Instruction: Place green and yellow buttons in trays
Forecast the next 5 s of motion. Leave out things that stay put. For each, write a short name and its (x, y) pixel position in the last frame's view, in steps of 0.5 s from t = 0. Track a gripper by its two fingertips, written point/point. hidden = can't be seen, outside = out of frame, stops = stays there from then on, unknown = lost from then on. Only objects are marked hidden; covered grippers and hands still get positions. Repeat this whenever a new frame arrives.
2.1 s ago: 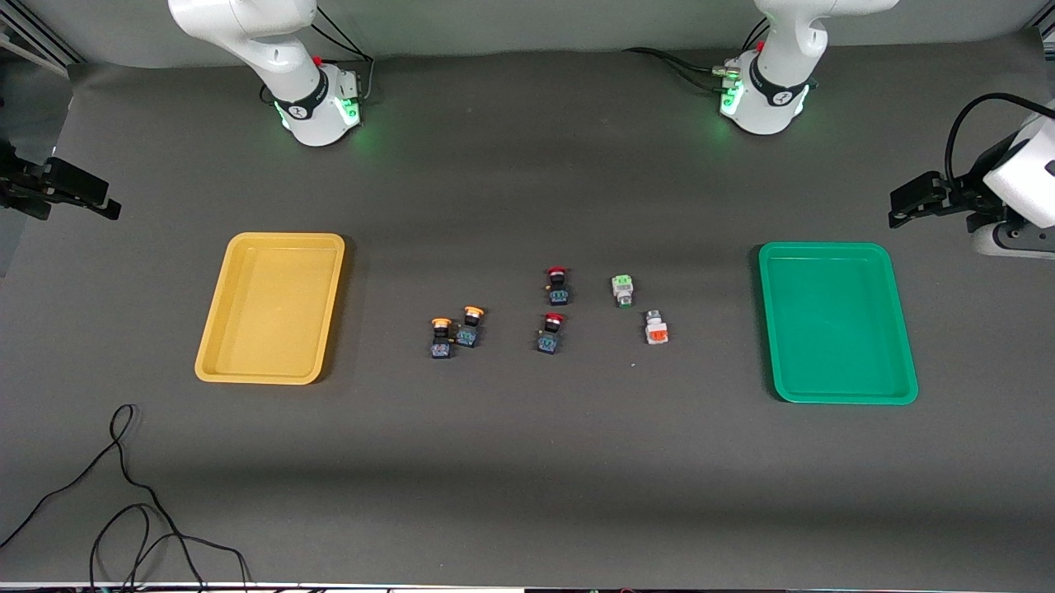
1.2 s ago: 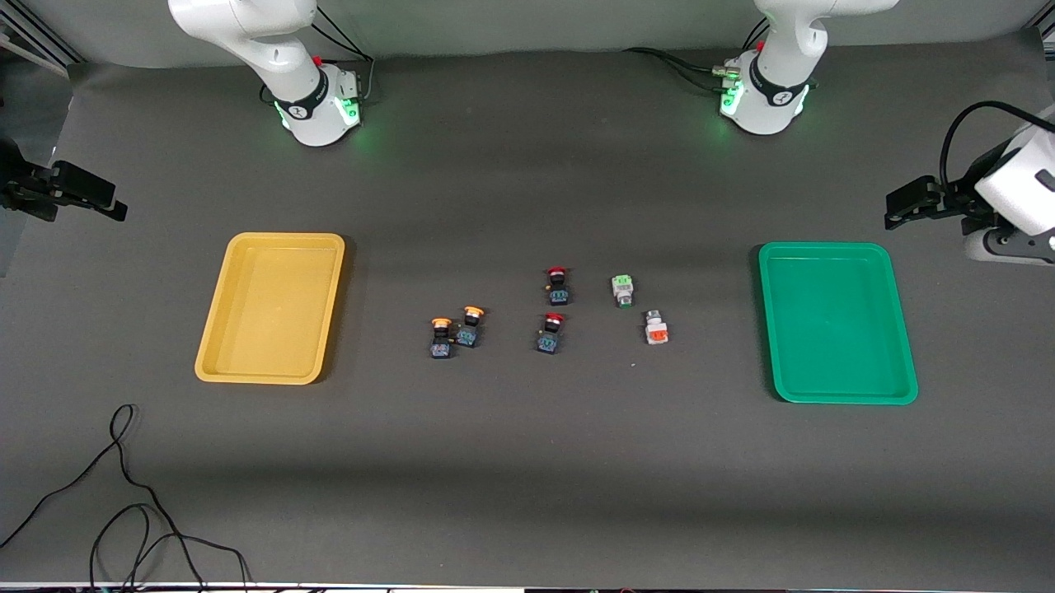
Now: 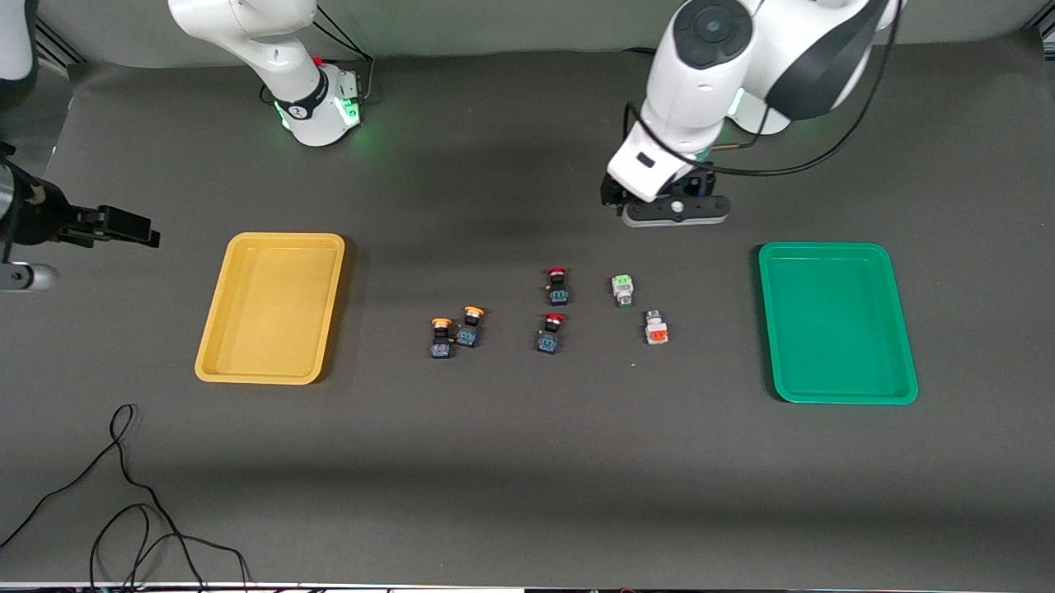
white button with green cap: (622, 290) (622, 290) hidden hidden hidden hidden (798, 298) (815, 319) (801, 325) stops
robot's left gripper: (621, 211)/(678, 208) (608, 254)/(657, 249) (600, 287)/(643, 281) (602, 292)/(642, 286) (613, 293)/(631, 291) (666, 283)/(687, 279) (796, 293)/(817, 289) (794, 324)/(813, 322) (791, 329)/(827, 327) (837, 325)/(890, 322) (741, 323)/(794, 318)
robot's right gripper: (96, 241)/(156, 241) (159, 255)/(219, 252) (256, 294)/(312, 293) (337, 335)/(388, 332) (387, 348)/(432, 345) (418, 350)/(461, 347) (423, 351)/(464, 350) (413, 357)/(455, 356) (406, 354)/(447, 354) (405, 351)/(446, 352) (415, 350)/(434, 350)

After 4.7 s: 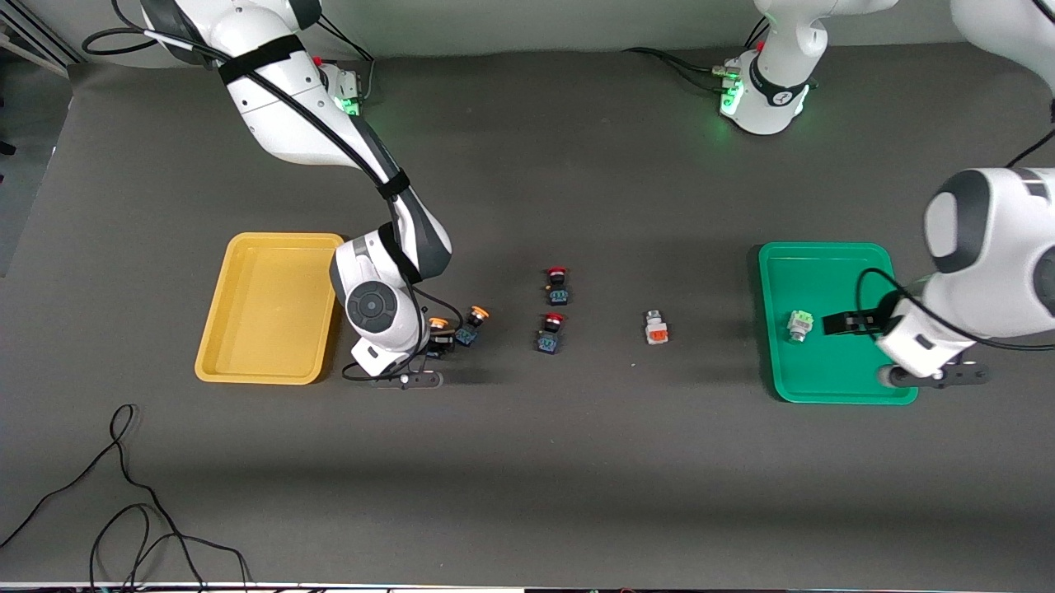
white and orange button: (656, 328) (656, 328) hidden hidden hidden (703, 317) (838, 291) (875, 314) (859, 328) stops
black button with yellow cap: (438, 336) (425, 336) (367, 323) (307, 309) (281, 303) (297, 305) (297, 305) (297, 305) hidden (297, 305) (297, 305)
robot's left gripper: (827, 329)/(882, 325) (689, 322)/(741, 316) (637, 340)/(681, 333) (639, 340)/(678, 333) (648, 338)/(666, 335) (684, 323)/(705, 318) (853, 302)/(876, 299) (865, 327)/(885, 327) (855, 327)/(886, 328) (922, 304)/(979, 306) (930, 254)/(996, 261)
robot's right gripper: (411, 350)/(441, 350) (407, 352)/(426, 352) (308, 334)/(328, 333) (250, 318)/(268, 315) (274, 312)/(291, 309) (280, 318)/(305, 314) (262, 313)/(302, 308) (302, 319)/(346, 322) (386, 342)/(430, 351) (431, 348)/(473, 357) (441, 339)/(481, 352)

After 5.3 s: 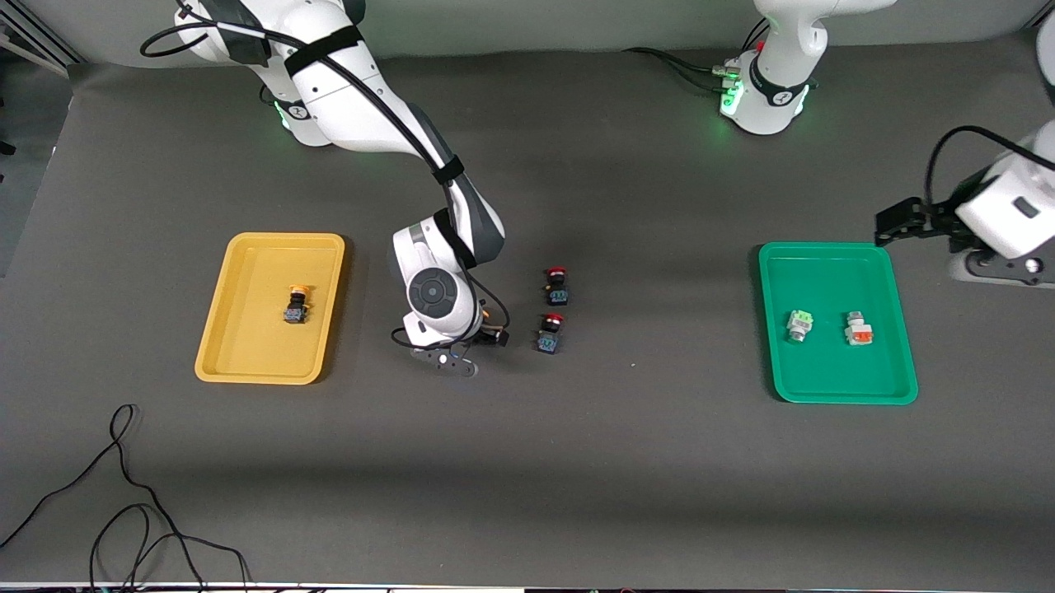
black button with yellow cap: (485, 331) (486, 329) (438, 320) (341, 309) (276, 309) (259, 309) (248, 308) (258, 309) stops
robot's right gripper: (454, 326)/(492, 341) (465, 327)/(486, 335) (435, 322)/(453, 328) (316, 306)/(337, 308) (250, 312)/(270, 309) (249, 307)/(267, 303) (240, 308)/(259, 304) (245, 311)/(271, 305) (235, 312)/(278, 302) (197, 308)/(243, 298) (116, 281)/(174, 274)

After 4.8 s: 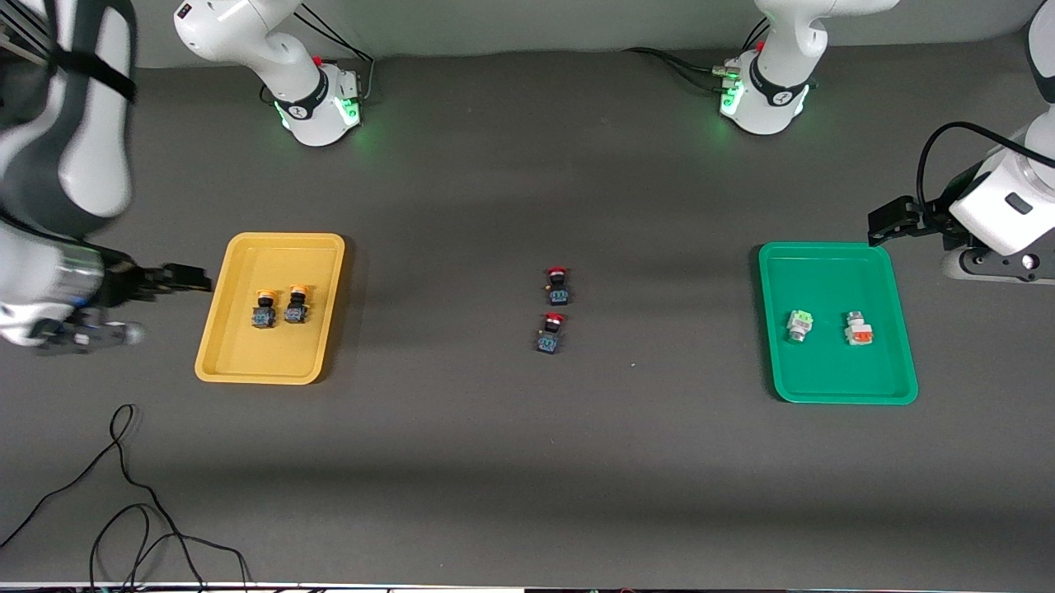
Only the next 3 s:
robot's right gripper: (158, 295)/(210, 287) (73, 265)/(138, 261) (35, 236)/(98, 236) (66, 240)/(124, 249) (58, 229)/(118, 235) (63, 212)/(121, 218) (74, 214)/(131, 214)

